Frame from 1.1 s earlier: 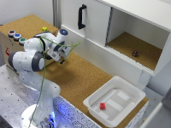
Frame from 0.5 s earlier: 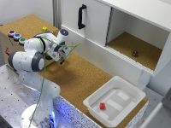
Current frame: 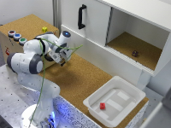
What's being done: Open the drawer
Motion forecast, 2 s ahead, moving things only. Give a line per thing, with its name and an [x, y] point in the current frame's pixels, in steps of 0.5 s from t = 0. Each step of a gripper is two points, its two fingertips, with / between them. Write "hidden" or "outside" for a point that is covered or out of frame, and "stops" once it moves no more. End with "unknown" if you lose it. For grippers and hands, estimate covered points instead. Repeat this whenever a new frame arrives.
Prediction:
wooden drawer with black handle: [44, 52] [46, 54] [48, 56] [49, 56] [49, 56]
gripper: [61, 57]/[60, 55] [63, 58]/[62, 57] [65, 60]/[64, 59] [66, 60]/[65, 59] [68, 59]/[64, 55]

